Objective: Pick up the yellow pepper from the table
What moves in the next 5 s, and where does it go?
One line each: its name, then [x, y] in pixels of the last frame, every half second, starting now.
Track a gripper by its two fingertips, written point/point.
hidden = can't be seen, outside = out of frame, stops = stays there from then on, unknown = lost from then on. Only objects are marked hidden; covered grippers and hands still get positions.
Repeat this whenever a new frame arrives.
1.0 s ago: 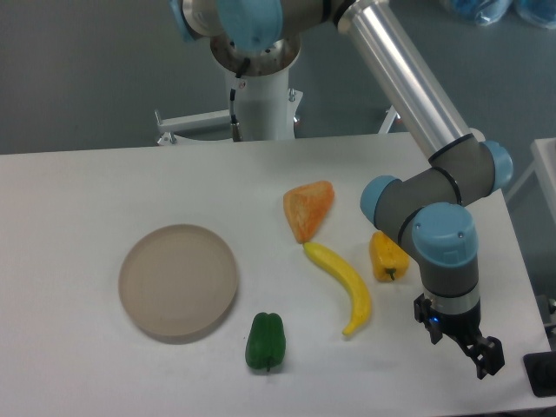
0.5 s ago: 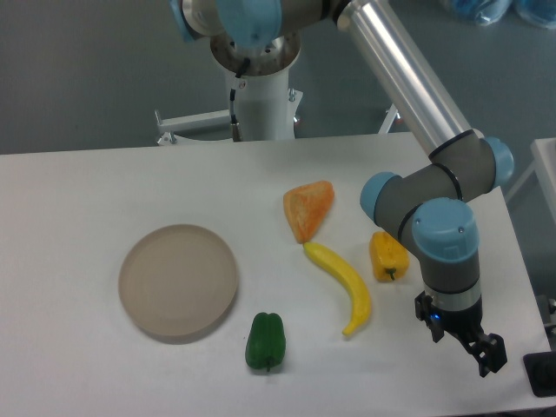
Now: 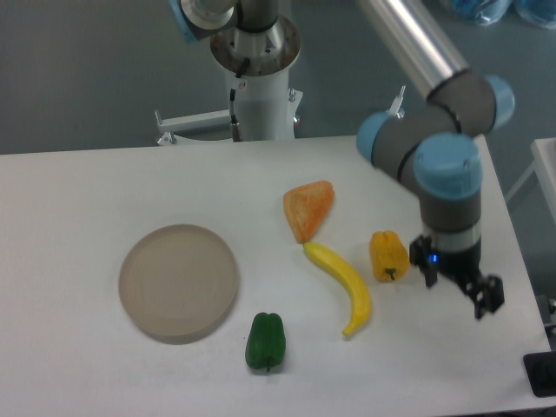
yellow pepper: [389, 255] [389, 255] [389, 255] [389, 255] [389, 255] [389, 255] [389, 258] [404, 259] [422, 260] [436, 260] [434, 259]
gripper: [481, 317]/[435, 288] [471, 227]/[421, 212] [443, 232]/[395, 228] [426, 236]/[381, 234] [415, 241]/[370, 239] [409, 248]/[365, 245] [400, 253]/[376, 252] [406, 253]/[386, 252] [445, 258]/[422, 258] [450, 255]/[427, 251] [449, 256]/[426, 251]

